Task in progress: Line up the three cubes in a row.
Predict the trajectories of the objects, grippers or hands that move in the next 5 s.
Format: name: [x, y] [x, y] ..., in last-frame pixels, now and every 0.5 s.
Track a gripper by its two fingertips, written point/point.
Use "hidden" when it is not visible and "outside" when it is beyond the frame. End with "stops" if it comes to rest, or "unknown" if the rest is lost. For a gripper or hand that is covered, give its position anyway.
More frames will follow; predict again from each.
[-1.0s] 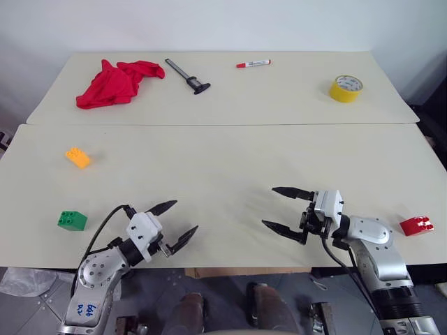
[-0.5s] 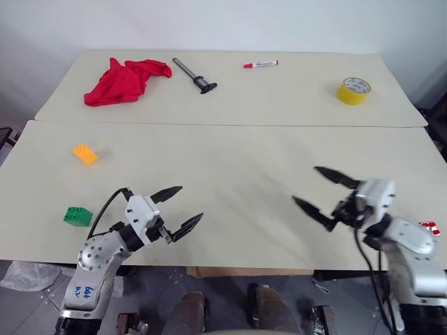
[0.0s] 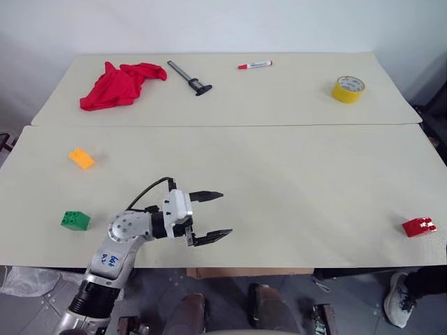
red toy block: [419, 227] [421, 230] [415, 228] [359, 212] [268, 198] [263, 200] [258, 201] [257, 201] stops
green toy block: [75, 221] [79, 219] [80, 220] [76, 223] [79, 218] [79, 217] [79, 216] [77, 218] [74, 220] [166, 188] [205, 206]
left gripper: [223, 195]/[233, 230] [228, 198]/[236, 234] [228, 201]/[236, 237] [217, 198]/[228, 232] [179, 206]/[198, 232] [122, 221]/[151, 232] [66, 235]/[104, 231] [60, 242]/[91, 234] [62, 228]/[83, 222] [156, 184]/[169, 198] [200, 198]/[205, 213]
right gripper: outside [444, 214]/[409, 218] [429, 216]/[397, 220] [361, 201]/[345, 213] [263, 188]/[262, 209] [261, 186]/[262, 217] [258, 184]/[263, 225] [259, 188]/[262, 229] [258, 191]/[260, 232] [281, 184]/[279, 223] [302, 198]/[293, 233]

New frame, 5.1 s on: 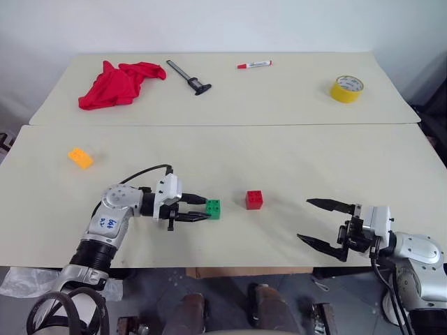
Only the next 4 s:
green toy block: [213, 209] [212, 201] [213, 199] [214, 198] [213, 198] [213, 198] [214, 198] [215, 198] [211, 199]
orange toy block: [80, 158] [79, 158] [82, 157] [83, 156] [80, 157] [86, 154] [121, 159] [172, 192] [176, 198]
left gripper: [209, 200]/[212, 216] [205, 183]/[211, 206] [120, 200]/[144, 214] [66, 191]/[94, 190] [69, 156]/[86, 149] [79, 152]/[95, 147] [114, 157]/[130, 160] [172, 183]/[178, 199] [180, 186]/[181, 210]
right gripper: [306, 200]/[296, 234] [302, 202]/[292, 237] [281, 189]/[274, 226] [267, 180]/[261, 218] [264, 180]/[257, 217] [266, 180]/[258, 217] [280, 186]/[271, 221] [293, 195]/[282, 231] [291, 196]/[280, 232]

